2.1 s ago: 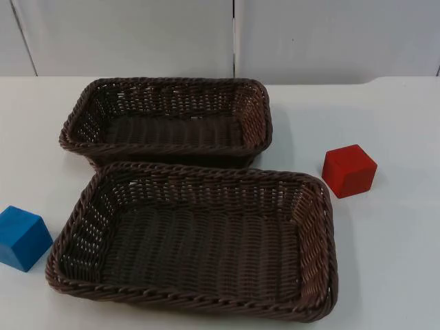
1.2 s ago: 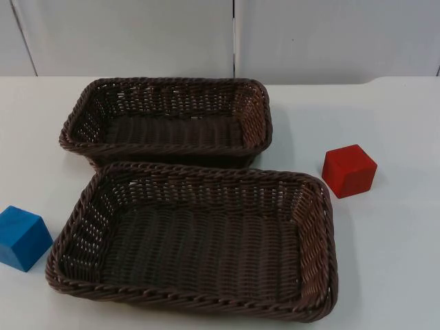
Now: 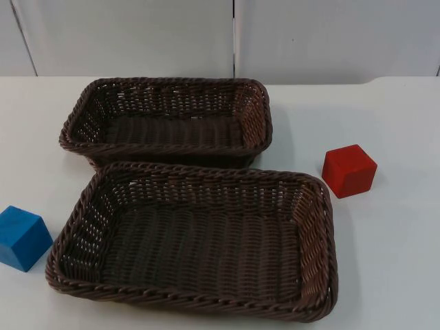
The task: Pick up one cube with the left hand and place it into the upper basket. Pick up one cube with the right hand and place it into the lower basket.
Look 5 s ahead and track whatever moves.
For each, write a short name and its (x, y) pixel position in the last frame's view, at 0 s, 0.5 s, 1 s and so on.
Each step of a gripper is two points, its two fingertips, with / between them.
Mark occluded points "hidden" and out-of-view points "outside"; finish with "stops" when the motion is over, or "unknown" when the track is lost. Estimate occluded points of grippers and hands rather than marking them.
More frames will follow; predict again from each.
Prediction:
left gripper: outside outside outside outside outside outside outside (13, 157)/(0, 163) (38, 173)/(0, 177) (56, 187)/(0, 190) (68, 190)/(0, 205)

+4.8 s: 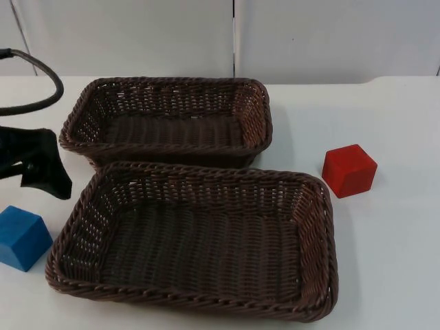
blue cube: (19, 238) (19, 238) (21, 236) (23, 234) (26, 234) (21, 213) (28, 120) (27, 114) (58, 88) (89, 63) (118, 60)
left gripper: (67, 195)/(0, 198) (69, 181)/(0, 216) (67, 181)/(0, 242) (70, 201)/(1, 265) (58, 224)/(15, 264) (53, 208)/(12, 243) (64, 126)/(13, 146) (62, 128)/(6, 139) (89, 104)/(37, 111) (115, 81)/(68, 83) (141, 78)/(97, 77)

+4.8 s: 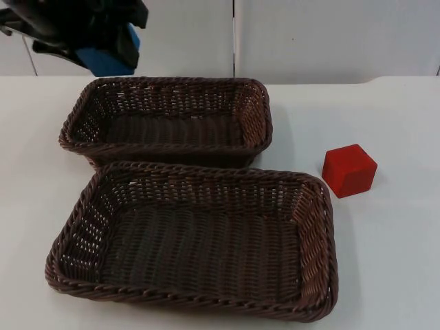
blue cube: (107, 47) (135, 80) (148, 105) (151, 126) stops
left gripper: (131, 67)/(87, 67) (155, 95)/(114, 93) (167, 119)/(126, 116) (170, 141)/(130, 138) (174, 142)/(124, 138) (166, 53)/(114, 52) (161, 0)/(108, 1) outside outside outside (39, 45)/(0, 48)

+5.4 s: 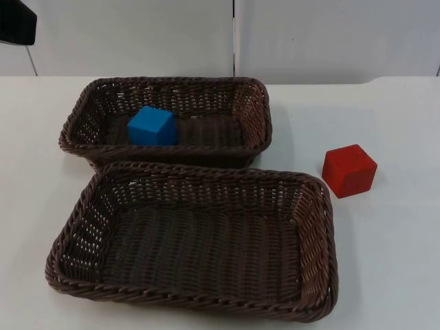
left gripper: (34, 37)/(0, 41) (35, 38)/(0, 41) (35, 36)/(0, 40) (35, 33)/(0, 37) (37, 30)/(0, 34) (39, 28)/(0, 31) (41, 26)/(0, 30) stops
right gripper: outside outside outside outside outside outside outside (371, 137)/(433, 114) (342, 140)/(412, 118) (324, 167)/(389, 148) (326, 184)/(383, 166)

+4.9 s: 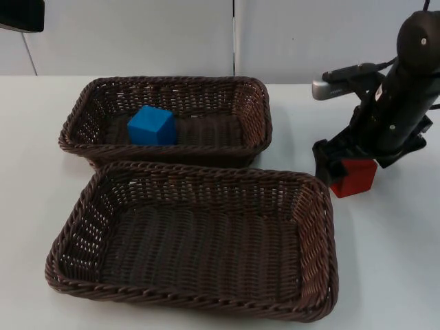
red cube: (349, 171) (352, 169) (358, 140) (376, 75) (382, 64) (324, 89) (251, 120) (212, 135) (202, 139) (206, 214) (209, 246)
right gripper: (323, 184)/(384, 166) (336, 181)/(380, 164) (342, 151)/(384, 134) (358, 88)/(406, 68) (363, 79)/(414, 57) (307, 104)/(355, 80) (236, 134)/(280, 109) (197, 150)/(241, 124) (188, 156)/(232, 129) (191, 233)/(229, 210) (193, 267)/(229, 241)

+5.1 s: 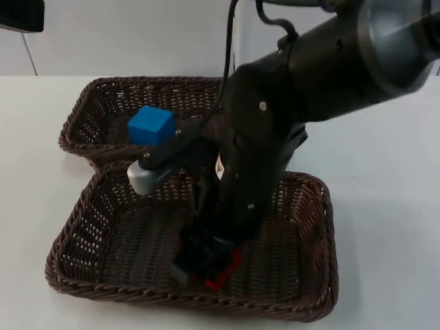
left gripper: (42, 25)/(0, 28) (42, 25)/(0, 28) (42, 25)/(0, 28) (38, 20)/(0, 24) (24, 2)/(0, 6) outside outside outside outside outside outside
right gripper: (194, 274)/(229, 247) (184, 283)/(238, 239) (167, 191)/(230, 155) (163, 109)/(231, 75) (175, 44)/(244, 23) (226, 32)/(300, 11) (326, 75)/(408, 68) outside outside outside outside

